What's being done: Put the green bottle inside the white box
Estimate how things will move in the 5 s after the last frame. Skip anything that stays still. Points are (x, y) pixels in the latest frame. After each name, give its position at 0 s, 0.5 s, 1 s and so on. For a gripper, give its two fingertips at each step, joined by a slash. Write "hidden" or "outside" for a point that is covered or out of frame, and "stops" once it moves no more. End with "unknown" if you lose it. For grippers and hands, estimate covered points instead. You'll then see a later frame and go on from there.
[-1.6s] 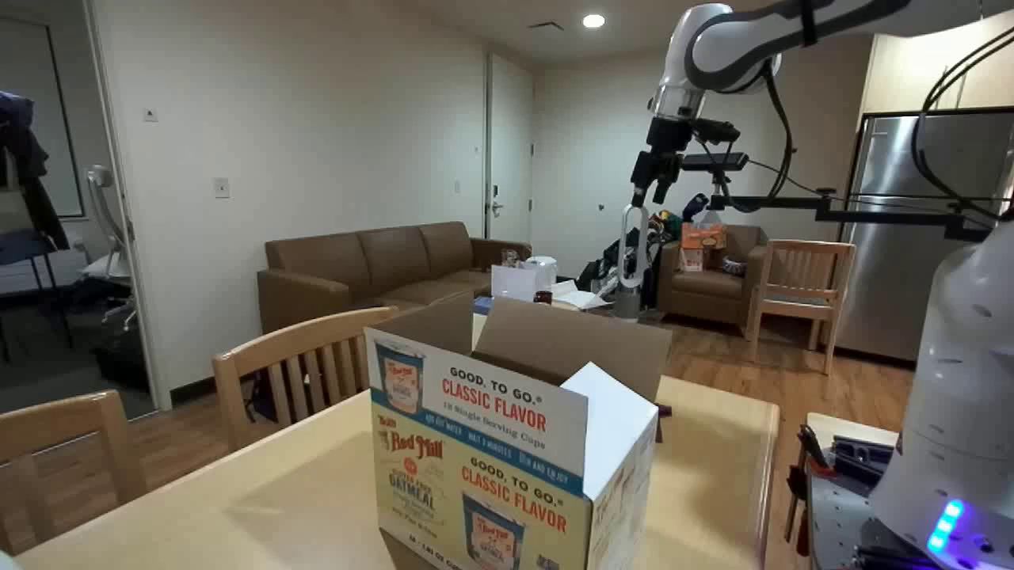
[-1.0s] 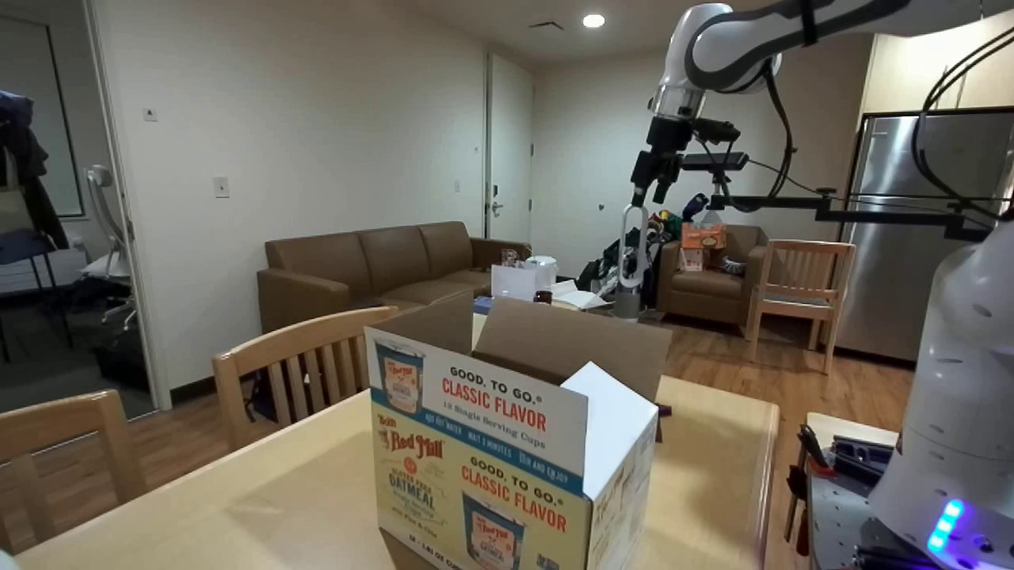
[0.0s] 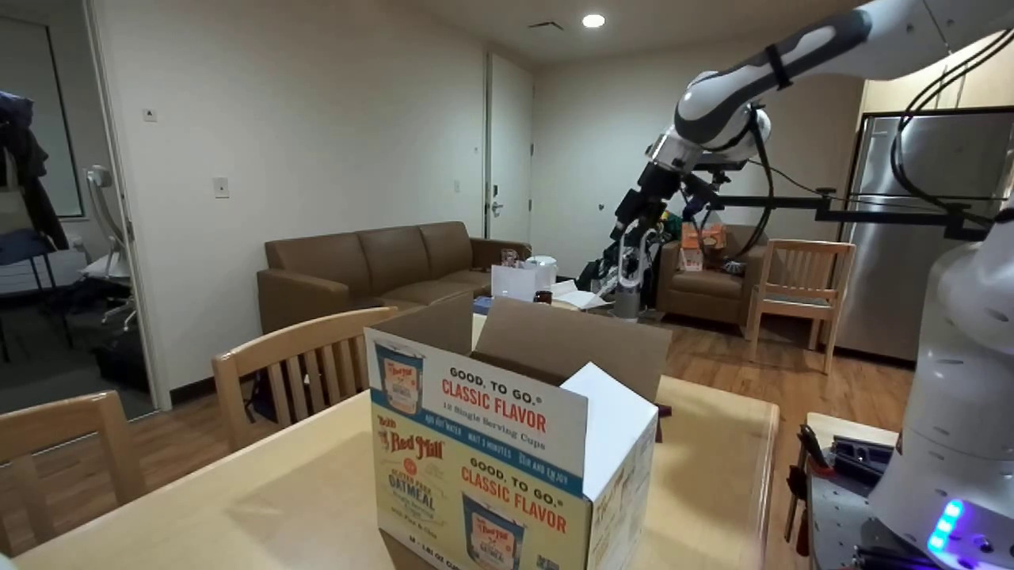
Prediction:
gripper: (633, 242)/(615, 239) (626, 274)/(609, 269) (634, 276)/(618, 280) (624, 300)/(612, 310) (595, 298)/(583, 305) (589, 315)/(579, 323) (589, 318)/(578, 326) (570, 325)/(562, 334) (550, 330)/(545, 341) (550, 329)/(545, 341) (546, 317)/(540, 330)

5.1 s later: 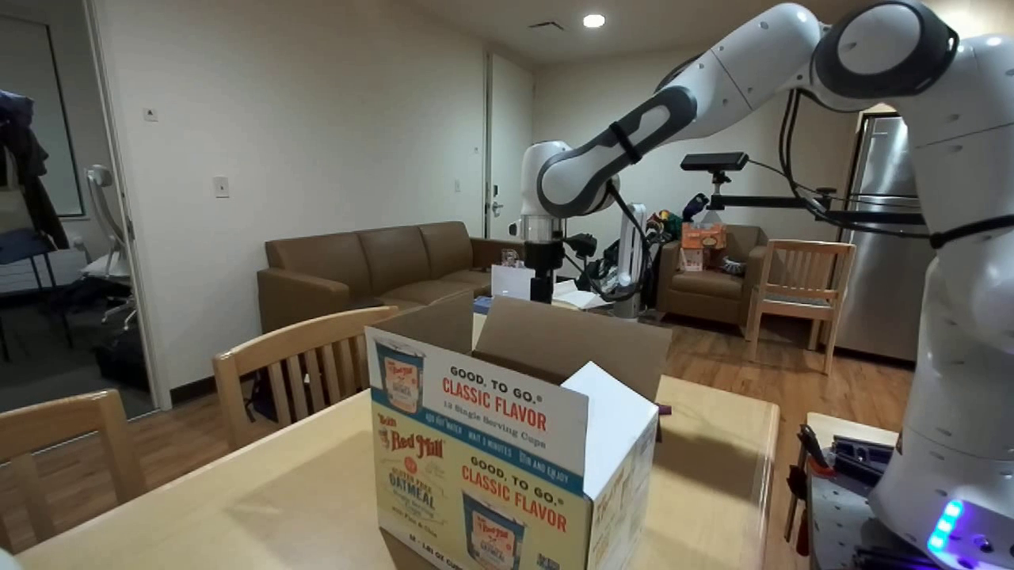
gripper: (546, 316)/(539, 328) (548, 303)/(540, 316) (559, 297)/(547, 308) (575, 303)/(563, 315) (578, 311)/(566, 323) (573, 319)/(561, 331) (563, 322)/(556, 330) (557, 324)/(553, 328) (554, 323)/(550, 328) (532, 311)/(529, 316) (504, 289)/(502, 295)

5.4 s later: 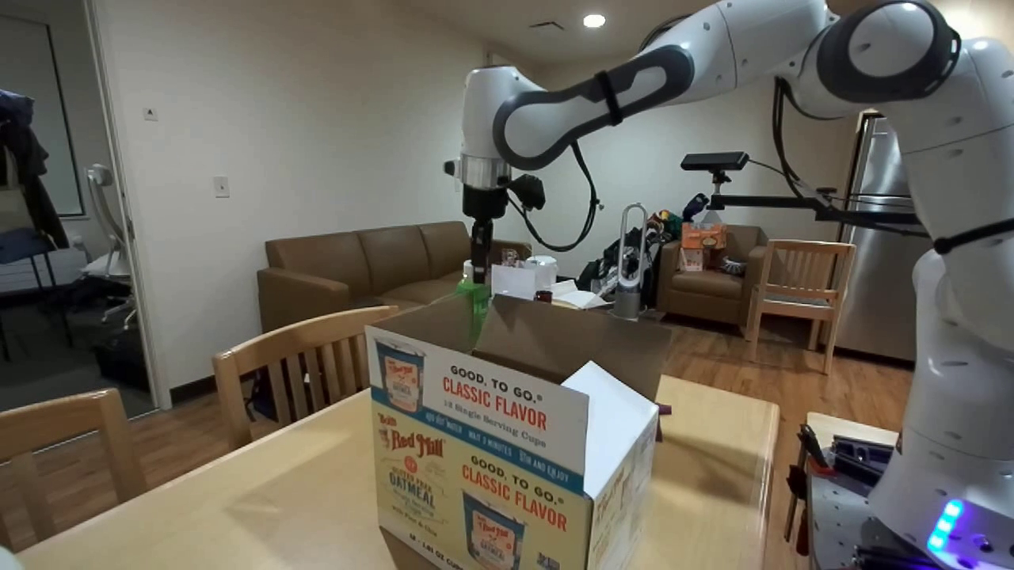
green bottle: (474, 312) (477, 291) (473, 270) (452, 243) (434, 226) (430, 220) (438, 212) (451, 183) (491, 164) (520, 200) (534, 285)
gripper: (482, 275)/(480, 282) (485, 250)/(483, 255) (484, 226)/(482, 229) (463, 197)/(460, 199) (444, 170)/(439, 173) (441, 164)/(435, 168) (445, 152)/(436, 155) (460, 108)/(448, 108) (510, 83)/(499, 82) (532, 135)/(521, 135) (545, 228)/(536, 230)

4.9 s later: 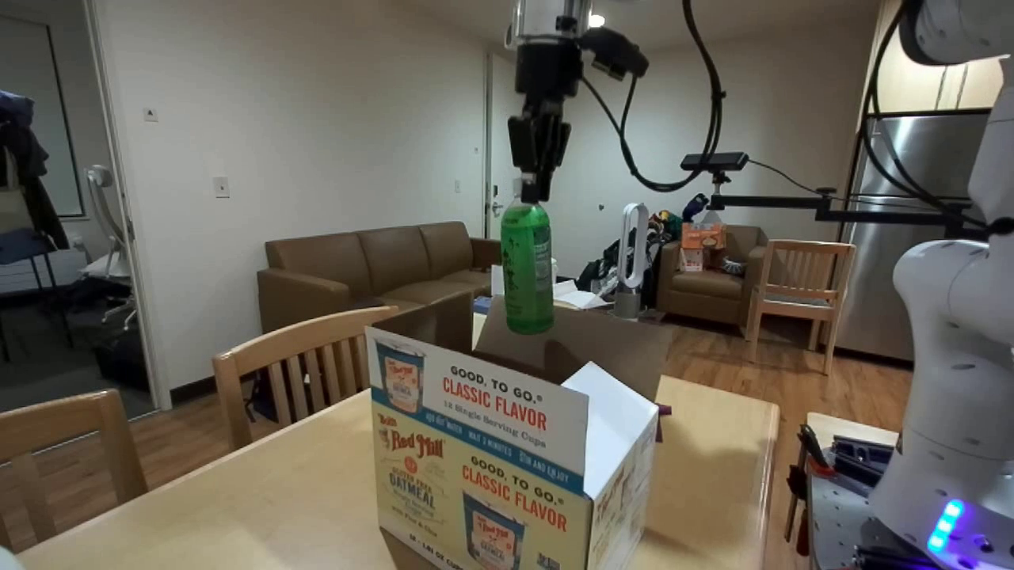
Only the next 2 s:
green bottle: (528, 261) (553, 351) hidden hidden hidden
gripper: (540, 200)/(531, 202) (569, 300)/(563, 304) (627, 358)/(626, 364) (643, 367)/(645, 379) (643, 366)/(646, 378)

